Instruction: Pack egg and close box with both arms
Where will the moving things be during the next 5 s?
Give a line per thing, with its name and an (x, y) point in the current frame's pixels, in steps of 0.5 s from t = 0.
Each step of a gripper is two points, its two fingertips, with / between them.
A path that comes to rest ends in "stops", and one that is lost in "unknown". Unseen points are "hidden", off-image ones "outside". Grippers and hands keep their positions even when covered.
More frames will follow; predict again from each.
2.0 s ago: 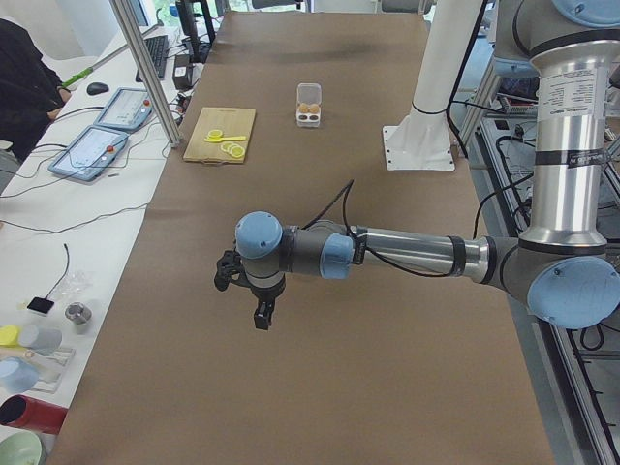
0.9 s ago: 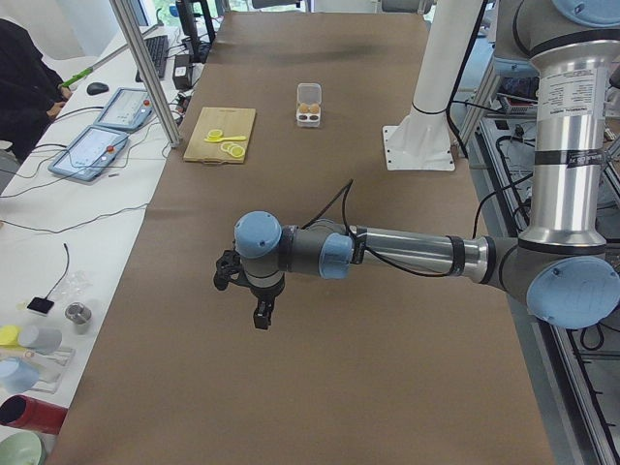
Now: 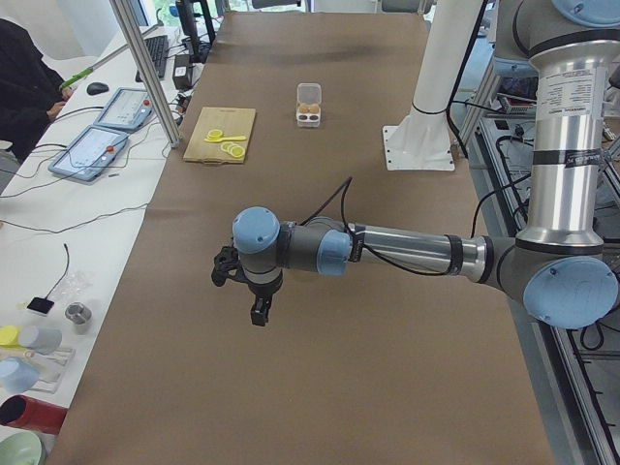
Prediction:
robot's left gripper: (264, 318)/(274, 286) (261, 305)/(272, 273) (249, 267)/(261, 237) (263, 237)/(267, 211) (277, 248)/(279, 224) (279, 258)/(281, 235) (283, 256)/(284, 234) (284, 256)/(286, 236) (286, 256)/(288, 238) (289, 257)/(291, 239) (291, 258)/(293, 241)

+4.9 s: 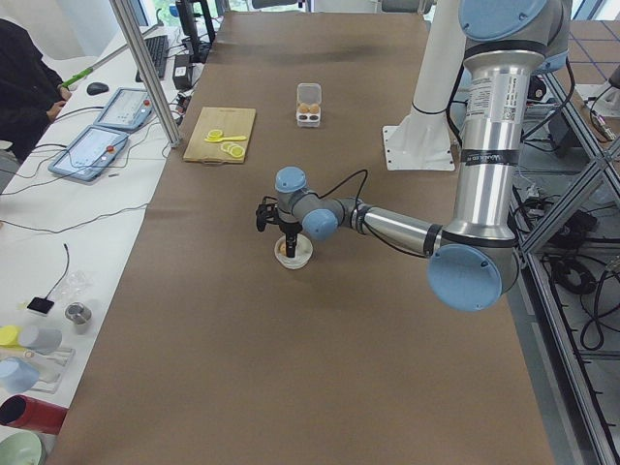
brown egg: (287, 248) (286, 249) (285, 250) (285, 250) (286, 250) (283, 239) (275, 214) (268, 189) (271, 153) (281, 123) (289, 112)
robot's left gripper: (291, 257)/(292, 240) (291, 260)/(293, 243) (291, 261)/(293, 244) (290, 261)/(292, 245) (291, 259)/(292, 247) (292, 257)/(293, 246) (300, 248)/(301, 237) (282, 212)/(285, 200) (270, 158)/(272, 147) (284, 130)/(286, 120) (291, 115)/(293, 106)

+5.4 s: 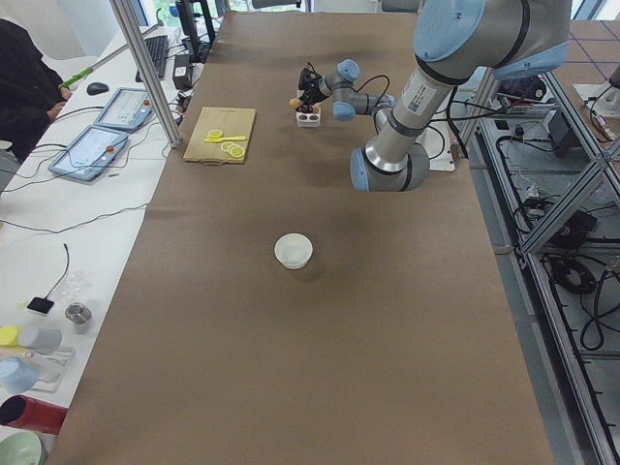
brown egg: (295, 103) (298, 104) (300, 106) (302, 108) (303, 109) (303, 111) stops
robot's left gripper: (297, 111)/(299, 102) (300, 113)/(302, 104) (303, 115)/(305, 106) (305, 116)/(307, 107) (305, 116)/(307, 108) (306, 118)/(310, 101) (305, 114)/(308, 96) (290, 120)/(295, 102) (278, 127)/(283, 109) (275, 133)/(280, 113) (274, 135)/(278, 114)
robot's right gripper: (299, 10)/(300, 5) (299, 9)/(300, 5) (299, 9)/(300, 6) (299, 9)/(300, 6) (299, 9)/(300, 6) (298, 9)/(300, 6) (297, 8)/(299, 6) (297, 11)/(299, 8) (296, 31)/(298, 27) (298, 61)/(298, 61) (305, 81)/(305, 81)

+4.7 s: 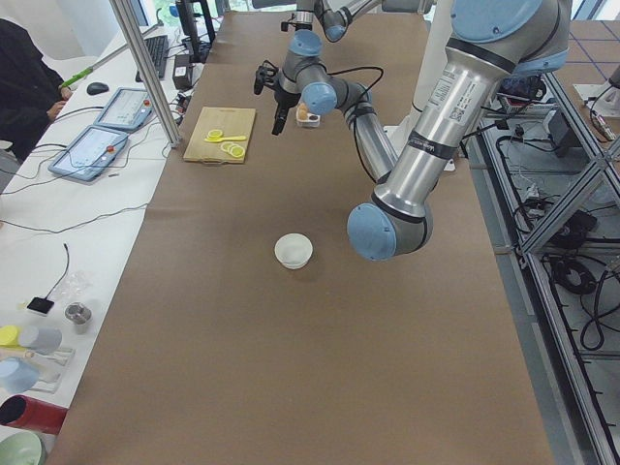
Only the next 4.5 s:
robot's left gripper: (274, 134)/(279, 114) (272, 135)/(277, 114) (270, 136)/(274, 115) (268, 147)/(272, 127) (257, 171)/(260, 151) (240, 205)/(245, 183) (224, 257)/(234, 232) (235, 316)/(241, 283) (246, 332)/(247, 296) (243, 334)/(245, 298)
robot's right gripper: (301, 69)/(301, 69) (309, 90)/(309, 90) (309, 104)/(309, 104) (300, 103)/(301, 103) (271, 71)/(275, 72) (265, 40)/(268, 35) (276, 15)/(276, 7) (294, 9)/(295, 2) (299, 6)/(301, 0) (298, 5)/outside

